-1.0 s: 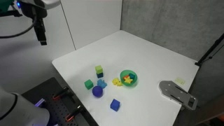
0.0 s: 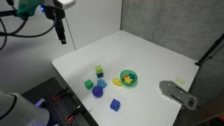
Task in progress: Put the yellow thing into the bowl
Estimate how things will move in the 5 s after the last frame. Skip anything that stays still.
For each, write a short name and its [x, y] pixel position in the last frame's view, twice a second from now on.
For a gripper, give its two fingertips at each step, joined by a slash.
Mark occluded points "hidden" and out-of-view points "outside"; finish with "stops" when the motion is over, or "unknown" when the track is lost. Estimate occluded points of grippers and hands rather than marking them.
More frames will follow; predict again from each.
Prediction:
gripper: [63, 44]/[61, 34] [85, 51]/[83, 43] [97, 59]/[96, 51] [100, 62]/[99, 54] [108, 69]/[107, 60] [113, 73]/[114, 65] [114, 79]/[115, 71] [114, 79]/[115, 71] [116, 80]/[116, 72] [116, 82]/[116, 75] [116, 85]/[116, 79]

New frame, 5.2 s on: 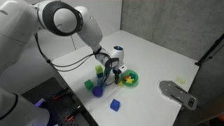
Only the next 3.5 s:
yellow animal toy: [118, 82] [118, 80] [117, 74] [124, 70] [126, 73] stops
gripper: [116, 84]/[117, 79] [115, 80]/[115, 76] [115, 74]/[115, 71] [121, 70]/[121, 67] [126, 72]/[125, 66] [121, 76]/[120, 69] [115, 71]/[113, 64] [106, 62]/[103, 55]

